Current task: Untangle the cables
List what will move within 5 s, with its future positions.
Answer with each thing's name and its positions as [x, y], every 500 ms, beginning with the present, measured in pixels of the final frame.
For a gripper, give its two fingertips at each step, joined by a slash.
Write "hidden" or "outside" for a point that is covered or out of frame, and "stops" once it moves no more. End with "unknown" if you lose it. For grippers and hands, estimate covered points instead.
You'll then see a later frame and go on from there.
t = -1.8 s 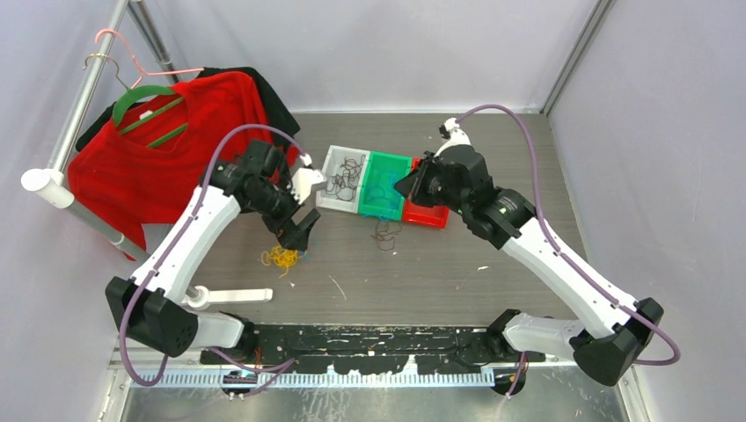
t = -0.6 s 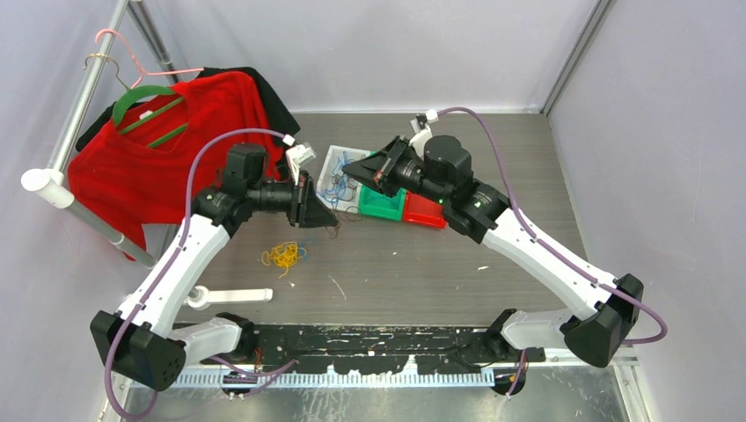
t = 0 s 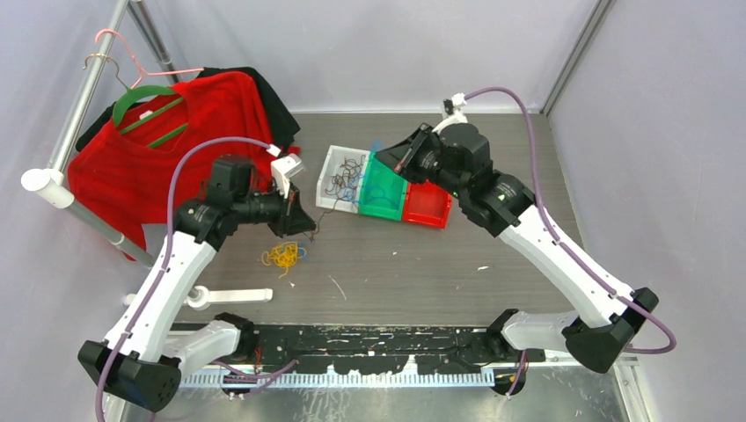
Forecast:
brown cable: [321, 222] [320, 231] [320, 240] [318, 236] [317, 217] [327, 196] [336, 180] [343, 180] stops
blue cable: [367, 174] [404, 147] [441, 119] [431, 134] [382, 182] [383, 185] [384, 187] [384, 187] hidden [384, 187] hidden
robot's left gripper: [315, 224]/[315, 224] [297, 226]/[298, 227] [291, 236]/[292, 237] [303, 212]/[304, 213] [303, 204]/[303, 205] [309, 187]/[310, 188] [328, 164]/[329, 164] [337, 161]/[341, 164] [304, 155]/[328, 173] [252, 255]/[270, 272] [274, 261]/[275, 263]
robot's right gripper: [378, 155]/[378, 155] [424, 137]/[424, 137] [467, 98]/[467, 98] [440, 118]/[440, 118] [389, 153]/[389, 153] [376, 166]/[393, 166] [394, 150]/[415, 154] [396, 153]/[416, 159] [381, 160]/[402, 165] [315, 228]/[337, 222] [342, 225]/[363, 224]

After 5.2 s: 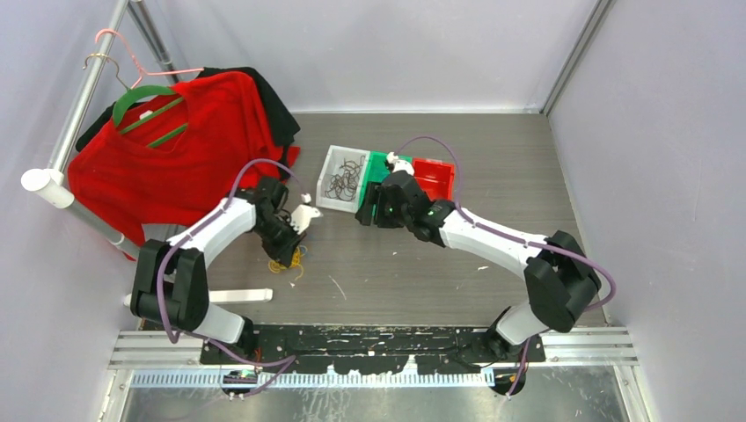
yellow cable: [287, 260] [287, 260] [290, 261] [307, 267] [308, 274] [308, 274] [306, 276] [305, 275] [306, 269] [308, 259] [307, 258]
blue cable: [300, 251] [300, 251] [301, 251] [311, 257] [317, 266] [317, 266] [318, 268] [319, 268] [323, 260] [332, 244] [332, 248]
robot's left gripper: [289, 264]/[289, 265] [295, 260]/[296, 260] [270, 252]/[282, 264] [298, 266]/[298, 266] [298, 270]/[298, 270] [299, 270]/[299, 271] [299, 270]/[299, 271] [297, 269]/[297, 269] [294, 266]/[294, 267] [289, 262]/[290, 263] [286, 256]/[286, 257]
robot's right gripper: [357, 216]/[376, 217] [355, 226]/[372, 226] [348, 231]/[369, 231] [346, 227]/[364, 227] [340, 235]/[359, 234] [324, 233]/[344, 232] [322, 232]/[341, 231] [316, 239]/[334, 240] [312, 256]/[316, 256] [340, 231]/[340, 231] [371, 224]/[371, 224]

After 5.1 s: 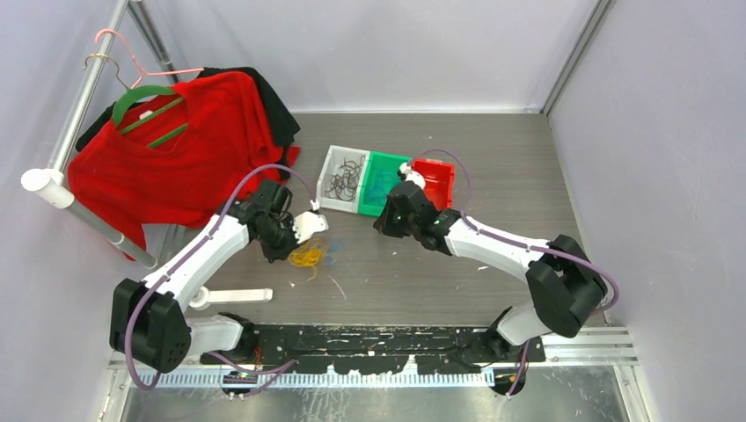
blue cable: [332, 249] [317, 260] [315, 263] [318, 262] [337, 252] [365, 238] [412, 202] [420, 184] [396, 181] [384, 184] [384, 185]
robot's left gripper: [285, 256]/[285, 257] [279, 260]/[280, 261] [281, 260]/[281, 260] [285, 259]/[286, 260] [286, 258]/[286, 259] [274, 257]/[275, 258] [264, 258]/[264, 259] [278, 253]/[279, 254] [283, 253]/[283, 254] [285, 254]/[285, 255] [290, 250]/[291, 251]
robot's right gripper: [377, 224]/[377, 224] [383, 220]/[393, 222] [325, 247]/[343, 243] [320, 252]/[320, 252] [350, 244]/[350, 244] [386, 229]/[386, 229] [436, 204]/[436, 204] [438, 181]/[438, 181] [412, 169]/[412, 169] [386, 167]/[406, 167] [344, 189]/[361, 185]

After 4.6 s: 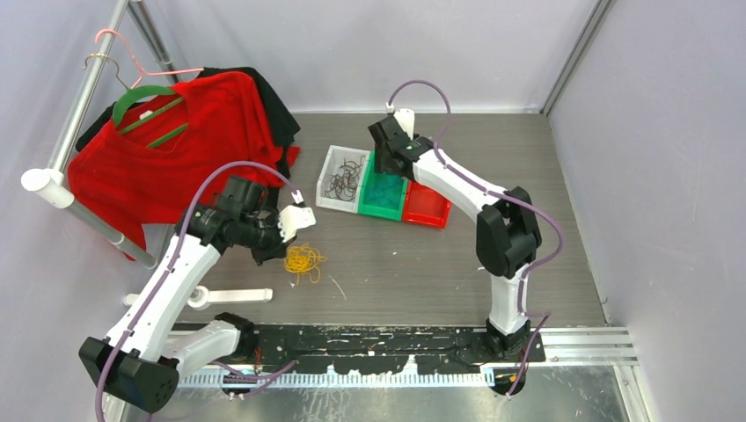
yellow cable: [303, 261] [307, 256] [309, 257] [309, 261] [308, 263] [306, 260] [304, 260] [298, 263] [312, 256] [342, 252] [344, 252]
robot's left gripper: [285, 253]/[286, 254] [291, 249]/[291, 250] [297, 243]/[297, 244] [297, 254]/[297, 254] [296, 251]/[297, 252] [297, 247]/[298, 248] [299, 250]/[299, 251] [301, 249]/[301, 250] [300, 252]/[300, 253] [289, 228]/[290, 229] [292, 228]/[307, 249]
robot's right gripper: [385, 166]/[406, 166] [338, 208]/[353, 201] [302, 248]/[312, 233] [297, 238]/[309, 223] [319, 246]/[334, 232] [303, 244]/[318, 227] [297, 237]/[311, 223] [289, 236]/[302, 225] [314, 216]/[314, 216] [336, 216]/[336, 215] [334, 212]/[335, 211]

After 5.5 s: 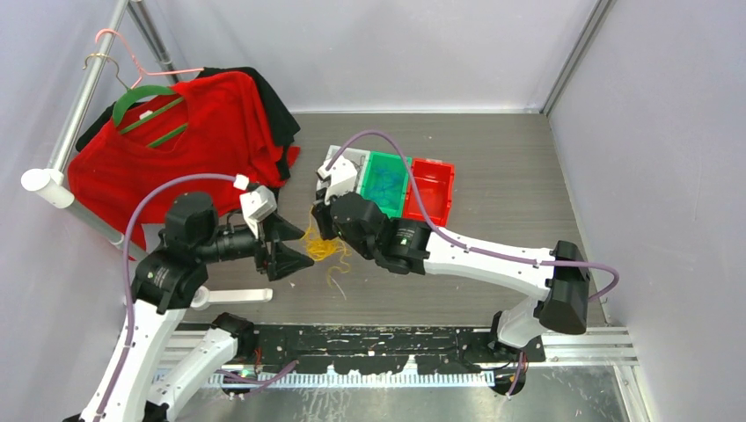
yellow cable: [325, 251] [316, 246] [308, 234] [306, 220] [310, 230] [314, 231] [316, 234] [311, 246] [310, 243] [308, 248] [311, 241]
robot's left gripper: [307, 234]/[315, 257] [306, 229]/[309, 232] [286, 205]/[287, 207] [282, 180]/[283, 181] [281, 187]/[286, 191] [272, 182]/[275, 185] [294, 188]/[300, 196] [308, 206]/[310, 208] [307, 208]/[308, 209] [312, 210]/[313, 211] [306, 207]/[306, 208]
robot's right gripper: [313, 209]/[314, 209] [311, 213]/[311, 213] [310, 209]/[310, 209] [336, 211]/[337, 211] [344, 219]/[345, 219] [355, 215]/[356, 215] [352, 220]/[353, 220] [325, 226]/[338, 220] [321, 214]/[336, 207] [307, 223]/[326, 213] [340, 223]/[345, 222]

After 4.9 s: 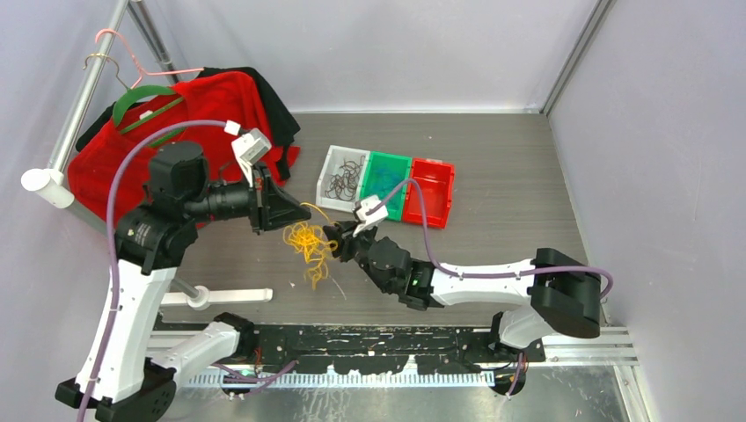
yellow cable: [309, 244] [319, 233] [325, 224] [337, 241] [353, 274] [339, 277] [333, 277] [324, 268] [325, 263] [332, 251] [336, 244]
robot's left gripper: [310, 210]/[311, 211] [297, 210]/[297, 211] [280, 215]/[280, 217] [279, 199]/[281, 201] [281, 214]/[304, 242] [305, 228]/[320, 252] [313, 224]/[314, 226] [314, 216]/[314, 216] [312, 216]/[313, 217] [297, 187]/[297, 188] [257, 153]/[258, 155]
robot's right gripper: [325, 225]/[335, 221] [384, 204]/[384, 204] [413, 184]/[414, 183] [356, 202]/[356, 202] [334, 220]/[334, 220] [325, 237]/[325, 237] [320, 242]/[320, 242] [318, 238]/[327, 232] [315, 226]/[332, 218] [333, 239]/[354, 231] [365, 243]/[382, 239]

